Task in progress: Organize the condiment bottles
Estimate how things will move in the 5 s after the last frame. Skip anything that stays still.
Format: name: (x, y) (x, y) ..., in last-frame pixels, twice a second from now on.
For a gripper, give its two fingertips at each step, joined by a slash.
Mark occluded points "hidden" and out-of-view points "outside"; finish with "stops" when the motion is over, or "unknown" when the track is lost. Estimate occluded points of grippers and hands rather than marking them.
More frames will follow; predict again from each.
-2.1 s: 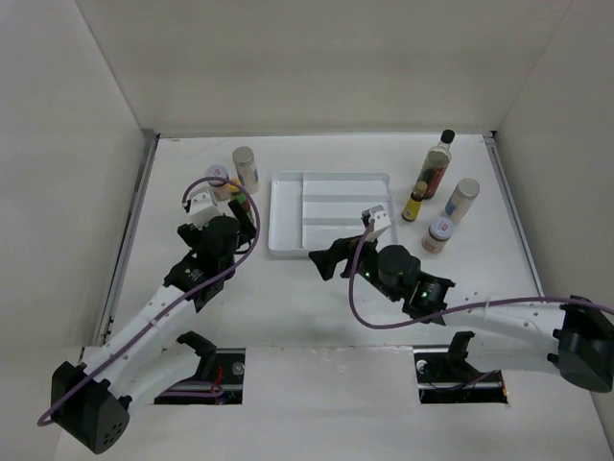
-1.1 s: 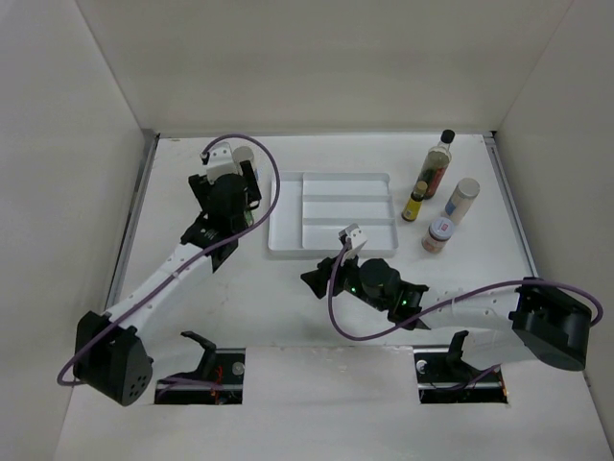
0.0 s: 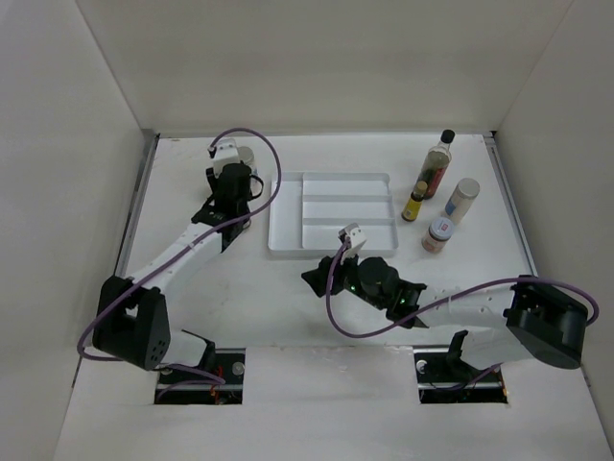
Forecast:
green-labelled red sauce bottle: (241, 204) (277, 161) (287, 168) (285, 172) (285, 171) (285, 171) (285, 171) (285, 171) (285, 171) hidden hidden
robot's left gripper: (226, 185)/(237, 182) (259, 133)/(271, 131) (278, 148)/(289, 146) (275, 150)/(287, 148) (261, 136)/(293, 130) (228, 148)/(258, 138) (234, 162)/(259, 154) (236, 161)/(255, 155) (237, 157)/(258, 150) (277, 179)/(297, 177) (276, 181)/(296, 179)
robot's right gripper: (302, 273)/(318, 263) (310, 260)/(328, 252) (316, 256)/(335, 249) (316, 256)/(335, 249) (315, 257)/(335, 249) (315, 256)/(336, 249) (315, 256)/(337, 249) (315, 257)/(337, 249) (315, 254)/(338, 246) (321, 251)/(344, 244) (321, 251)/(344, 245)

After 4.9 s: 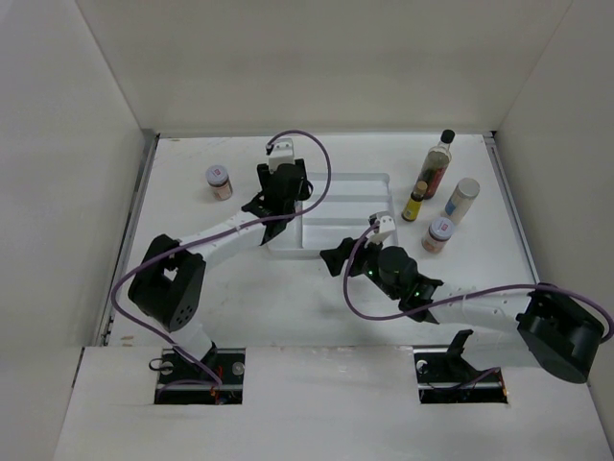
small spice jar with white lid: (219, 182) (219, 182) hidden hidden hidden hidden hidden hidden hidden hidden (283, 231)
robot's left gripper: (277, 181)/(297, 179) (268, 181)/(296, 176) (223, 176)/(253, 163) (207, 179)/(233, 165) (205, 183)/(227, 170) (208, 188)/(226, 178) (225, 214)/(246, 206) (264, 210)/(288, 208) (278, 218)/(301, 218) (272, 223)/(297, 223) (249, 215)/(285, 209)
robot's right gripper: (321, 251)/(344, 245) (321, 252)/(345, 246) (320, 252)/(345, 246) (320, 252)/(345, 246) (319, 255)/(343, 249) (319, 255)/(343, 248) (320, 251)/(344, 244) (333, 247)/(350, 243) (349, 237)/(352, 237) (350, 242)/(350, 242) (364, 221)/(379, 220)

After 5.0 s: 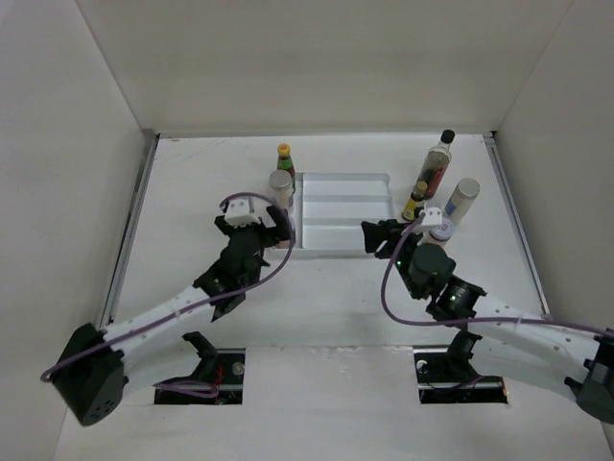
small spice jar with white lid: (437, 234) hidden (437, 234) hidden (367, 191) (323, 177) (318, 179) stops
small yellow-labelled bottle: (414, 202) (414, 202) (414, 202) (414, 202) (414, 202) hidden hidden hidden (414, 202) (414, 202) (404, 190)
robot's left gripper: (249, 215)/(285, 209) (215, 242)/(246, 227) (224, 249)/(251, 233) (226, 248)/(253, 232) (226, 247)/(253, 232) (228, 248)/(256, 233) stops
robot's right gripper: (364, 221)/(380, 220) (427, 223)/(459, 237) (428, 218)/(458, 231) (429, 227)/(451, 235) (361, 184)/(384, 187) (314, 169)/(335, 169) (304, 179)/(329, 178) (343, 148)/(374, 152) (411, 174)/(437, 183) (415, 186)/(425, 188) (410, 169)/(422, 171)

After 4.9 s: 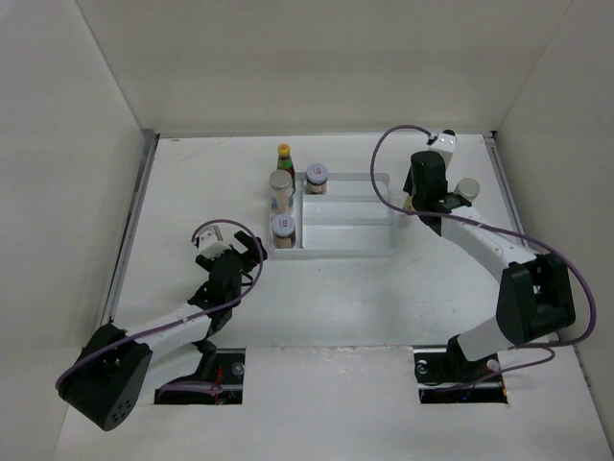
small yellow-labelled bottle: (413, 196) (357, 160) (343, 176) stops
tall dark sauce bottle with black cap: (435, 166) (435, 166) (435, 166) (435, 166) (435, 166) (435, 166) (429, 164) (397, 159) (376, 165) stops
robot's right gripper: (414, 177)/(425, 179) (356, 143)/(367, 144) (339, 161)/(349, 161) (333, 160)/(355, 161) (400, 119)/(430, 127) (433, 136)/(463, 144) (440, 141)/(452, 143) (400, 127)/(412, 128) (376, 133)/(389, 133) (375, 130)/(387, 131) (381, 135)/(392, 137)

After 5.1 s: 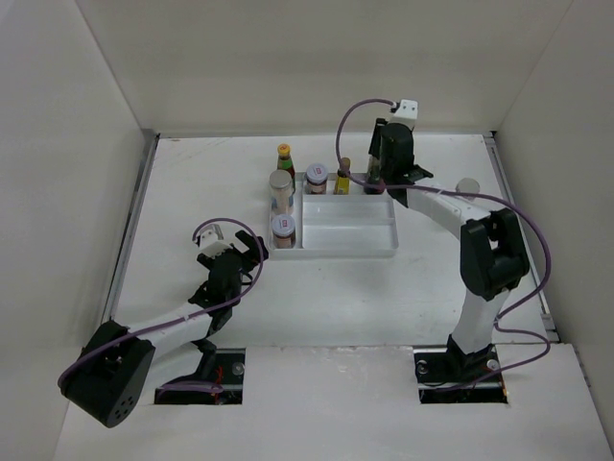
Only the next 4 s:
tall white shaker with silver lid: (460, 202) (460, 202) (460, 202) (458, 198) (396, 193) (333, 187) (317, 195) stops
robot's left gripper: (232, 251)/(260, 237) (232, 251)/(260, 237) (232, 251)/(260, 237) (234, 252)/(261, 238) (234, 252)/(261, 238) (229, 251)/(256, 236) (229, 253)/(256, 237) (226, 252)/(254, 235) (219, 251)/(248, 233)
robot's right gripper: (379, 136)/(394, 138) (389, 136)/(422, 143) (461, 167)/(491, 185) (455, 180)/(478, 192) (430, 182)/(451, 190) (328, 172)/(350, 171) (311, 186)/(331, 183) (321, 185)/(352, 181) (430, 197)/(453, 215)

